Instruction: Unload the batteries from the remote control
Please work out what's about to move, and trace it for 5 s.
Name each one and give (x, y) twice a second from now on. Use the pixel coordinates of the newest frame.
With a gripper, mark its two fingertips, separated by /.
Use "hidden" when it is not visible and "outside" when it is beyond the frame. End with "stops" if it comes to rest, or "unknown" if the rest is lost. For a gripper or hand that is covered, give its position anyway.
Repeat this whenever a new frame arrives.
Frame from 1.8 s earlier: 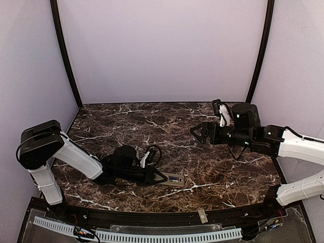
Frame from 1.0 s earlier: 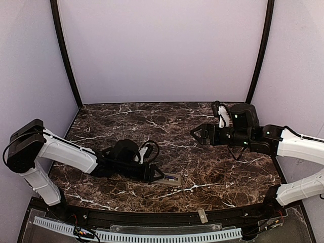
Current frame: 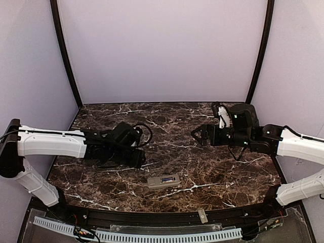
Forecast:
clear-handled screwdriver: hidden hidden hidden hidden hidden hidden hidden (154, 152) (167, 153) (172, 158) (176, 156)
robot's left gripper: (134, 157)/(145, 160) (131, 164)/(141, 167) (134, 166)/(141, 168) (136, 165)/(141, 166) (139, 164)/(141, 165) (139, 164)/(140, 165) (138, 165)/(139, 166) (150, 155)/(151, 156) (160, 160)/(161, 161) (165, 163)/(165, 165) (169, 160)/(169, 161)
robot's right gripper: (192, 132)/(209, 132) (193, 135)/(210, 134) (193, 133)/(210, 132) (192, 133)/(209, 133) (192, 135)/(209, 134) (191, 133)/(209, 132) (190, 133)/(207, 132) (188, 138)/(201, 139) (186, 145)/(195, 147) (182, 150)/(191, 155) (179, 148)/(188, 154)

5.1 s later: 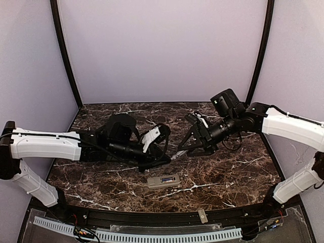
clear-handled screwdriver: (177, 155) (180, 154) (180, 155) (180, 155) (180, 155) (180, 155) (180, 156) (181, 159) (187, 158) (194, 161) (195, 162)
robot's left gripper: (169, 160)/(170, 161) (172, 160)/(172, 161) (172, 161)/(173, 163) (172, 161)/(173, 163) (172, 161)/(173, 163) (172, 162)/(173, 163) (172, 162)/(173, 163) (165, 151)/(171, 168) (148, 150)/(159, 170) (145, 164)/(153, 181) (148, 176)/(153, 192)
robot's right gripper: (179, 149)/(187, 155) (176, 153)/(184, 157) (176, 155)/(181, 158) (175, 156)/(180, 158) (175, 156)/(180, 158) (176, 156)/(179, 158) (177, 157)/(178, 158) (178, 158)/(180, 159) (185, 157)/(186, 158) (194, 160)/(196, 160) (195, 161)/(196, 161)

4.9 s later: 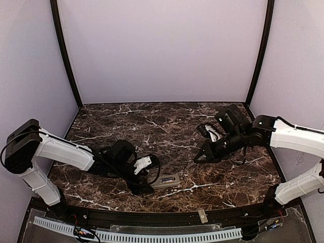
grey remote control: (164, 181) (164, 181) (167, 180) (172, 180) (173, 180) (173, 180) (174, 180) (172, 174) (162, 147) (163, 142) (165, 142)
clear-handled screwdriver: (195, 162) (194, 162) (196, 162) (200, 162) (200, 164) (200, 165) (200, 165) (200, 163) (202, 156) (203, 152) (201, 145)
purple battery: (168, 179) (168, 179) (171, 178) (175, 178) (177, 178) (177, 178) (178, 177) (176, 172) (165, 142) (166, 137) (168, 139)
robot's left gripper: (147, 174)/(153, 191) (150, 177)/(154, 191) (156, 180)/(159, 189) (164, 178)/(167, 191) (158, 178)/(163, 193) (161, 178)/(166, 191) (163, 178)/(167, 188) (162, 175)/(165, 185) (150, 147)/(158, 156) (149, 146)/(157, 156) (149, 140)/(157, 149)
robot's right gripper: (195, 161)/(196, 161) (194, 161)/(195, 162) (195, 162)/(197, 162) (200, 161)/(202, 161) (199, 163)/(201, 163) (199, 164)/(201, 164) (199, 164)/(201, 164) (199, 163)/(201, 163) (201, 155)/(203, 155) (202, 152)/(203, 152) (200, 144)/(202, 144)

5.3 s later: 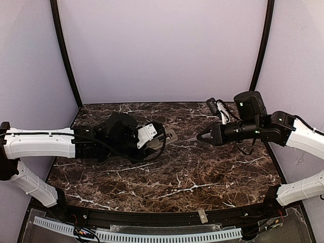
grey remote control: (162, 141) (161, 143) (162, 145) (162, 146) (162, 147) (162, 148) (161, 149) (160, 152) (159, 155) (158, 156) (157, 156)
clear-handled screwdriver: (198, 138) (194, 133) (187, 134) (183, 135) (182, 136) (181, 138) (180, 140) (179, 141) (178, 145) (179, 146) (180, 147)
purple battery: (165, 137) (164, 140) (166, 141) (167, 142) (166, 143) (166, 144) (165, 146) (164, 148) (163, 151) (163, 153) (162, 153)
robot's left gripper: (147, 139)/(154, 150) (146, 141)/(152, 153) (148, 142)/(152, 155) (148, 142)/(152, 155) (148, 143)/(153, 156) (148, 144)/(152, 157) (148, 144)/(152, 157) (148, 145)/(152, 158) (147, 148)/(151, 161) (146, 149)/(149, 163) (145, 151)/(148, 165)
robot's right gripper: (198, 136)/(199, 136) (192, 132)/(193, 131) (184, 132)/(186, 132) (183, 133)/(185, 133) (182, 134)/(184, 134) (182, 137)/(184, 136) (181, 138)/(183, 137) (180, 138)/(182, 138) (179, 142)/(181, 142) (180, 144)/(181, 143) (180, 146)/(181, 146)

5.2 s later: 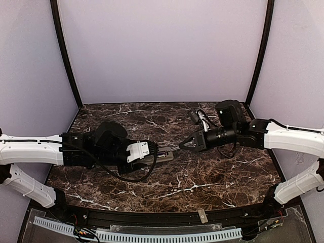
grey remote control: (156, 156) (155, 156) (154, 155) (162, 154) (163, 154) (163, 154) (165, 160) (167, 173) (168, 182) stops
clear-handled screwdriver: (180, 148) (180, 148) (180, 147) (176, 146) (178, 146) (182, 143) (186, 142) (193, 142) (199, 144) (201, 145) (196, 147)
purple battery: (161, 153) (159, 153) (158, 153) (179, 213) (195, 228) stops
robot's left gripper: (144, 151)/(147, 165) (143, 151)/(145, 165) (141, 152)/(144, 165) (151, 148)/(154, 162) (151, 148)/(154, 162) (151, 148)/(154, 162) (153, 150)/(156, 164) (158, 169)/(158, 182) (157, 179)/(158, 190) (153, 163)/(157, 185) (166, 139)/(172, 161)
robot's right gripper: (179, 146)/(180, 146) (179, 146)/(180, 146) (179, 146)/(179, 146) (174, 146)/(174, 146) (176, 145)/(176, 145) (181, 142)/(181, 142) (186, 140)/(186, 140) (193, 139)/(194, 139) (201, 142)/(202, 142) (201, 144)/(202, 144) (196, 146)/(196, 145)

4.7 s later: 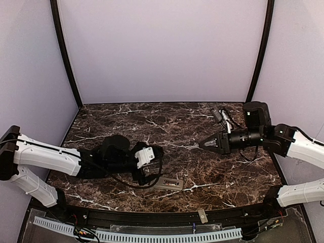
clear-handled screwdriver: (201, 145) (195, 147) (192, 146) (191, 146) (189, 146) (187, 145) (186, 145) (190, 147) (197, 149) (200, 152) (202, 154)
robot's left gripper: (155, 151)/(162, 175) (173, 137)/(177, 156) (185, 154)/(185, 155) (183, 154)/(183, 155) (182, 153)/(182, 154) (181, 153)/(182, 154) (181, 153)/(181, 156) (166, 147)/(171, 170) (155, 154)/(158, 178) (158, 168)/(159, 188) (163, 173)/(162, 190)
robot's right gripper: (200, 144)/(201, 144) (194, 147)/(194, 146) (192, 145)/(192, 144) (191, 148)/(191, 145) (189, 147)/(189, 146) (186, 147)/(187, 146) (186, 147)/(186, 146) (189, 147)/(189, 146) (195, 151)/(196, 150) (198, 153)/(199, 153) (200, 156)/(201, 155)

